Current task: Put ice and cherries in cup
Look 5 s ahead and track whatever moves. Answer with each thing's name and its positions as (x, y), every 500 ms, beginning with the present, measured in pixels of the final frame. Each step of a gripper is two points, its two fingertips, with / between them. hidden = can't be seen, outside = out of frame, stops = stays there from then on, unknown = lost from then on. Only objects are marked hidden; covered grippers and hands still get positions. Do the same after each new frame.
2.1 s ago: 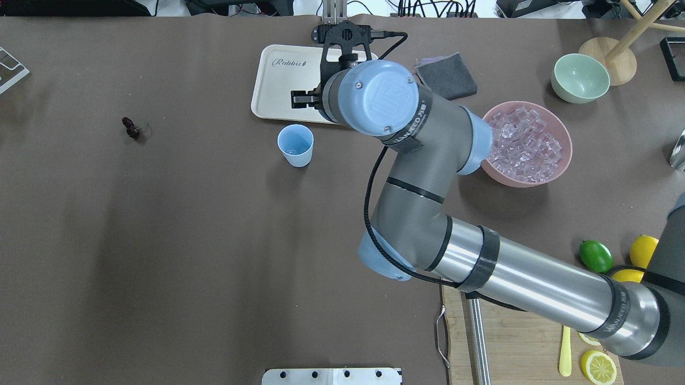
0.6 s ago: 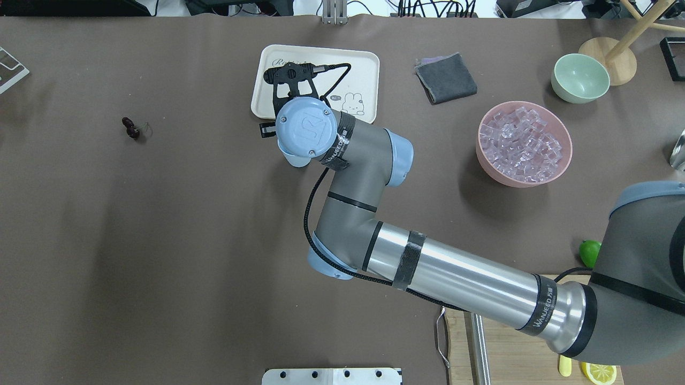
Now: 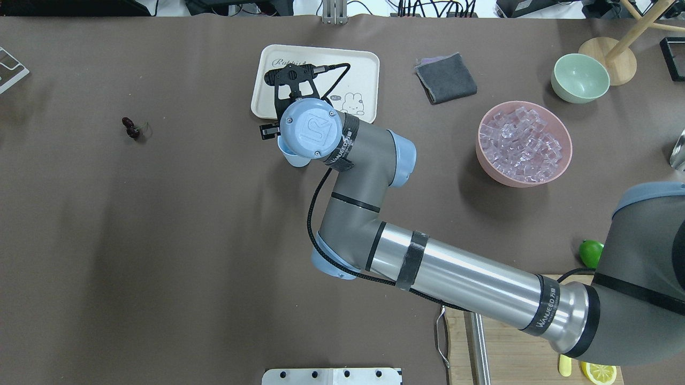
dark cherries: (132, 128) (132, 128) (132, 128) (132, 128) (132, 128) (132, 128) (132, 128) (132, 128) (144, 114) (183, 91) (240, 97)
left gripper: outside outside (75, 88)/(74, 96) (112, 104)/(110, 113) (147, 122)/(144, 131) (148, 128)/(144, 137) (149, 129)/(146, 139) (143, 127)/(140, 138) (152, 114)/(149, 121) (191, 91)/(188, 97) (248, 96)/(245, 104)
right gripper: (260, 126)/(262, 139) (316, 102)/(318, 116) (371, 78)/(374, 93) (434, 70)/(437, 84) (483, 70)/(485, 84) (491, 74)/(493, 88) (494, 77)/(496, 91) (495, 77)/(497, 91) (496, 79)/(498, 92) (501, 83)/(503, 97) (503, 86)/(505, 99)

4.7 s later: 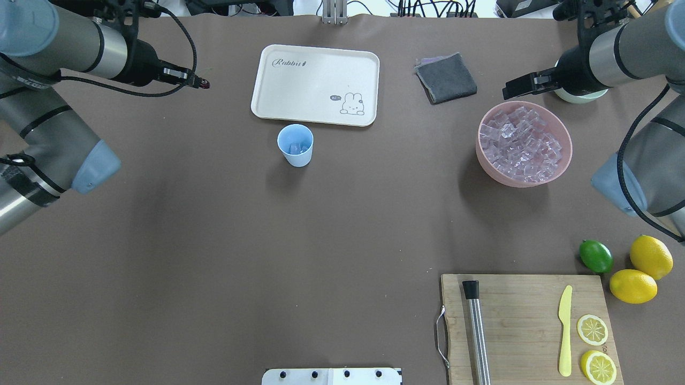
dark cherries: (201, 82) (262, 109) (293, 144) stops
left gripper: (209, 81)/(207, 88) (269, 108)/(266, 116) (304, 142)/(299, 154) (301, 129)/(295, 142) (296, 116)/(291, 129) (204, 72)/(201, 82) (123, 49)/(120, 59) outside outside outside outside
right gripper: (503, 86)/(505, 99) (503, 86)/(505, 100) (505, 87)/(507, 101) (507, 88)/(509, 102) (510, 90)/(512, 103) (550, 78)/(553, 92) (618, 87)/(619, 100) (646, 101)/(644, 115) (673, 114)/(669, 130) (665, 96)/(661, 112) (660, 87)/(656, 103)

